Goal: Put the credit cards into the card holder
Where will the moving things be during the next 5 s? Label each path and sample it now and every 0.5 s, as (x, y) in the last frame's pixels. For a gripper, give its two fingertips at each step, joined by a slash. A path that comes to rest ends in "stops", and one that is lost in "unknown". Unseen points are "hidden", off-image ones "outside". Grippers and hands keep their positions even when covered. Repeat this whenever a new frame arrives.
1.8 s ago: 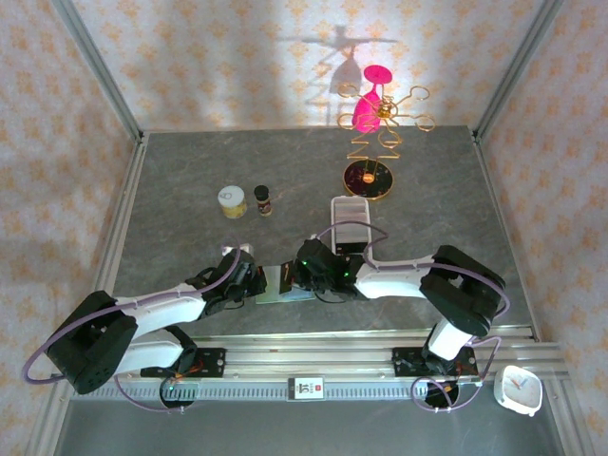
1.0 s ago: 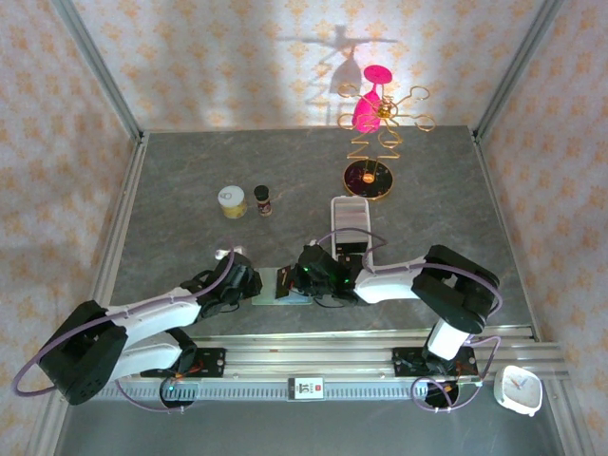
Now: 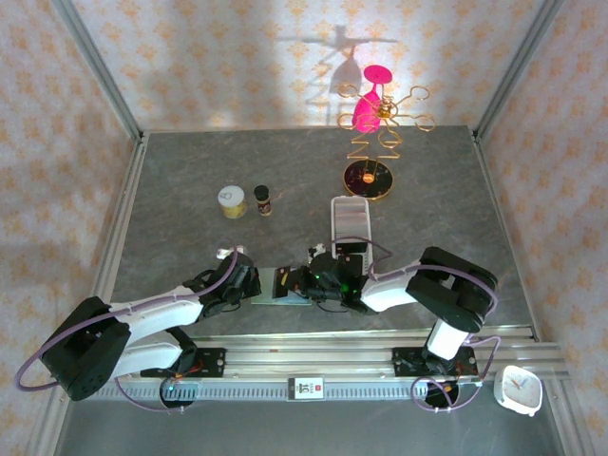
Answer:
black credit card: (282, 282) (278, 284) (278, 285) (275, 285) (270, 285) (268, 285) (269, 284) (270, 284) (270, 284) (270, 284) (264, 285)
robot's right gripper: (284, 281)/(284, 281) (281, 284)/(281, 284) (277, 282)/(286, 285) (284, 284)/(290, 286) (276, 285)/(280, 286) (276, 285)/(278, 286) (280, 279)/(290, 282) (288, 284)/(299, 288) (288, 286)/(299, 290) (290, 286)/(300, 290) (278, 284)/(288, 288)

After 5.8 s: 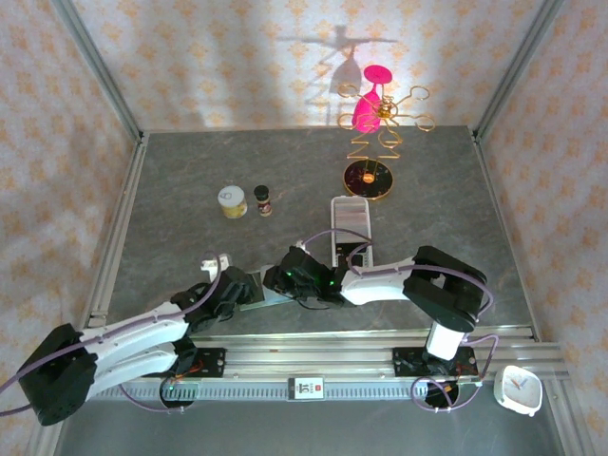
green card holder: (265, 288) (265, 287) (266, 287) (266, 287) (267, 287) (267, 287) (267, 287) (269, 287) (275, 286) (283, 286) (292, 286)
robot's left gripper: (236, 286)/(250, 280) (216, 285)/(234, 275) (201, 275)/(222, 259) (181, 264)/(206, 242) (191, 266)/(217, 247) (226, 288)/(248, 278) (236, 286)/(256, 279) (239, 285)/(256, 280) (248, 281)/(264, 277) (263, 276)/(279, 273) (256, 274)/(273, 270)
robot's right gripper: (266, 279)/(276, 283) (256, 280)/(265, 284) (240, 283)/(249, 287) (218, 278)/(225, 281) (257, 216)/(266, 220) (331, 215)/(350, 198) (354, 253)/(362, 229) (359, 253)/(363, 227) (356, 255)/(356, 229) (351, 251)/(350, 225) (351, 246)/(350, 231)

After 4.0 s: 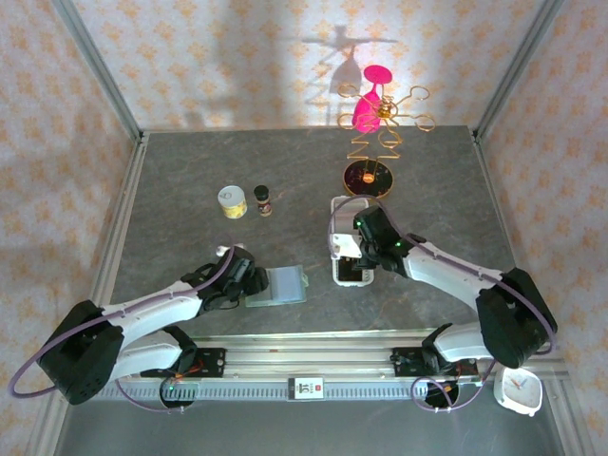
green card holder: (275, 286) (283, 286) (292, 286) stops
robot's left gripper: (247, 281)/(263, 277) (263, 276)/(279, 273) (256, 274)/(273, 270) (255, 275)/(272, 271) stops
robot's right gripper: (356, 255)/(356, 229) (351, 251)/(351, 225) (351, 246)/(350, 231) (352, 244)/(351, 237) (352, 244)/(351, 239) (352, 244)/(352, 239) (352, 244)/(352, 237) (349, 250)/(348, 230) (349, 244)/(349, 232) stops

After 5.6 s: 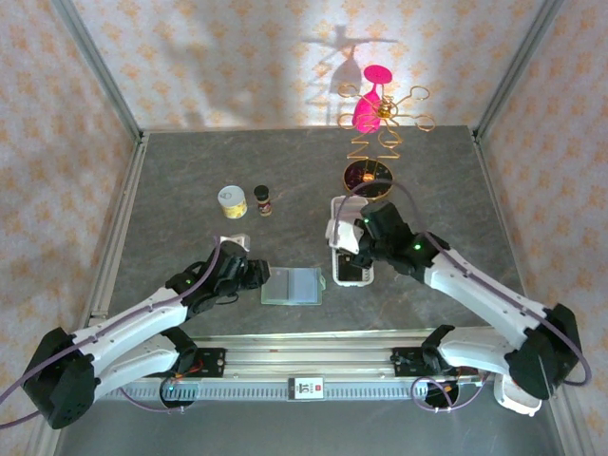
black credit card: (350, 261) (324, 270) (302, 277) (296, 278) (295, 277) (296, 277) (296, 279) stops
robot's left gripper: (255, 270)/(266, 268) (269, 278)/(273, 278) (267, 285)/(270, 285) stops
robot's right gripper: (342, 242)/(342, 242) (322, 237)/(322, 237) (304, 276)/(304, 276) (299, 275)/(299, 276) (297, 274)/(297, 274) (300, 275)/(300, 275) (299, 276)/(299, 276) stops

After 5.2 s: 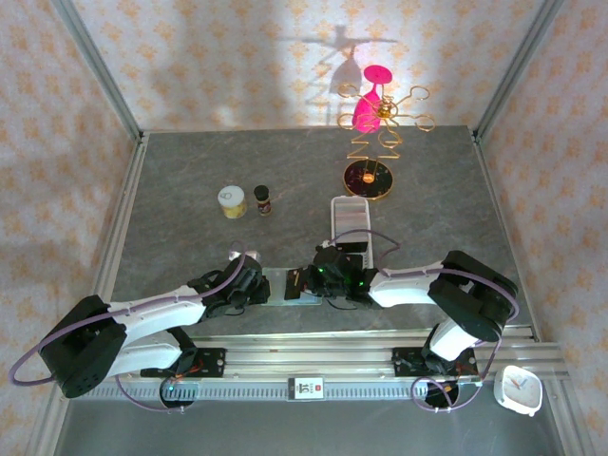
black credit card: (295, 283) (296, 277) (295, 276) (294, 281) (294, 283) (292, 284) (288, 284) (286, 284) (282, 284) stops
robot's left gripper: (265, 288)/(267, 287) (265, 288)/(267, 287) (265, 288)/(267, 287) (265, 288)/(267, 287) (265, 288)/(267, 287) (265, 288)/(267, 287) (264, 288)/(267, 287) (264, 288)/(266, 288) (262, 288)/(267, 288) (253, 287)/(265, 285) (258, 286)/(268, 283)

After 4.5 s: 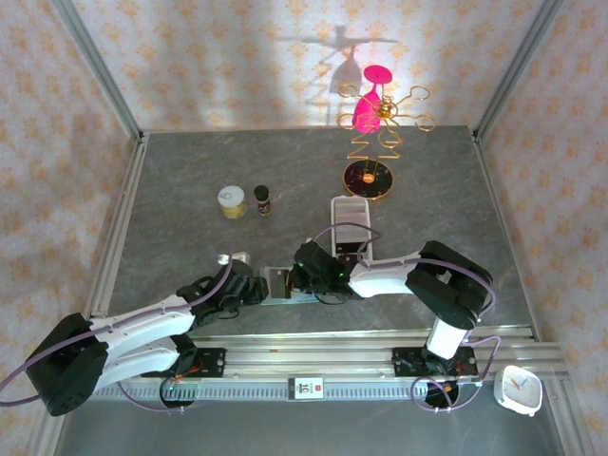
black credit card: (280, 283) (279, 283) (276, 285) (273, 288) (270, 289) (268, 290) (268, 290) (269, 290) (271, 289) hidden hidden
robot's left gripper: (253, 287)/(264, 285) (258, 286)/(268, 283) (251, 285)/(258, 282) (256, 285)/(265, 282) (258, 288)/(266, 285) (260, 287)/(260, 286) (260, 286)/(261, 286) (261, 287)/(261, 287) (253, 285)/(264, 282) (240, 284)/(254, 279) (230, 283)/(247, 276)
robot's right gripper: (291, 281)/(291, 281) (289, 281)/(289, 281) (286, 282)/(286, 282) (283, 283)/(283, 283) (277, 285)/(277, 285) (276, 280)/(281, 281) (289, 286)/(299, 288) (289, 289)/(293, 290) (298, 285)/(298, 285) (268, 285)/(275, 286) (261, 274)/(273, 276)

